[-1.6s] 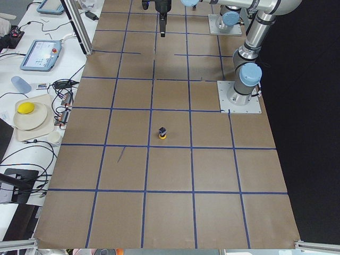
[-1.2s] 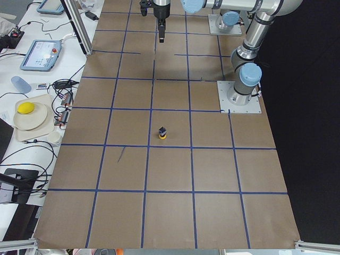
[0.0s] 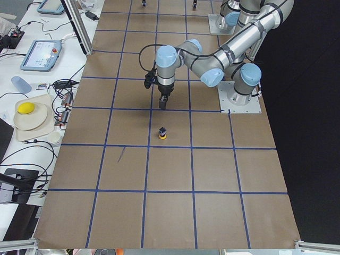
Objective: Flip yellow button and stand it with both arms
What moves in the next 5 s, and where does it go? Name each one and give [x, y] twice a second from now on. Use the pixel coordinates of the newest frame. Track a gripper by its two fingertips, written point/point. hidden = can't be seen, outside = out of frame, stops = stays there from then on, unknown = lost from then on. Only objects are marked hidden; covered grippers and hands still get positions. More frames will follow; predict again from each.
yellow push button with black body: [163, 133] [163, 133] [163, 133] [163, 133] [162, 131] [161, 123] [160, 115] hidden hidden hidden hidden
right gripper: [162, 109]/[164, 105] [160, 124]/[164, 120] [158, 135]/[165, 131] [159, 134]/[164, 131] [160, 132]/[163, 129] [159, 124]/[163, 121] [158, 116]/[162, 114] [161, 77]/[164, 75] [164, 34]/[168, 34] [165, 8]/[169, 8] [166, 1]/[169, 1]

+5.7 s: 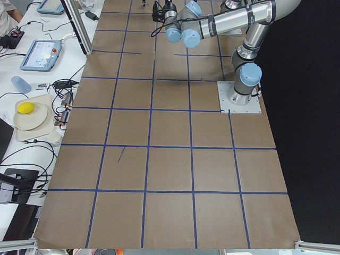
right gripper: [167, 1]/[170, 1] [167, 1]/[170, 1] [167, 1]/[170, 1] [167, 1]/[170, 1] [167, 1]/[170, 1] [166, 1]/[171, 1] [165, 9]/[170, 8] [163, 26]/[167, 24] [162, 42]/[163, 39] [161, 48]/[162, 44] [160, 45]/[161, 41]

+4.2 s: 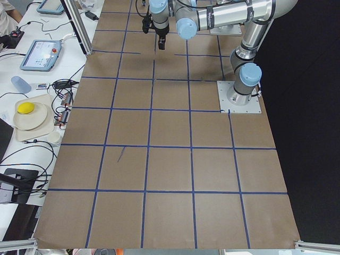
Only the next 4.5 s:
right gripper: [161, 49]/[162, 46] [161, 46]/[161, 43] [160, 43]/[160, 39] stops

